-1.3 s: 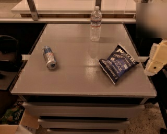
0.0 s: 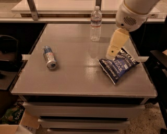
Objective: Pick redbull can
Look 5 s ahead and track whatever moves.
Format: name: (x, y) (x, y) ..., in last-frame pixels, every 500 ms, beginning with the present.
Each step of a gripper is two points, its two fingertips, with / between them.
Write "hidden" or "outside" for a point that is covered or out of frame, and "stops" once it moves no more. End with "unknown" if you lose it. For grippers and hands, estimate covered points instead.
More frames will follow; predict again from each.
robot gripper: (110, 58)/(126, 31) (108, 58)/(125, 31) (99, 57)/(117, 29) (80, 55)/(103, 28) (56, 55)/(83, 28) (37, 55)/(68, 30) (26, 58)/(60, 34) (25, 61)/(60, 41) (26, 64)/(60, 47) (36, 64)/(56, 53) (40, 62)/(55, 53)

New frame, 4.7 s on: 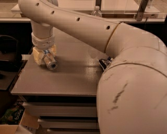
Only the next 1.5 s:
blue and silver Red Bull can: (49, 59) (50, 55) (50, 52) (50, 50)
robot gripper: (39, 64)/(55, 55) (40, 60)/(55, 52) (42, 56)/(55, 48) (43, 54)/(56, 46)

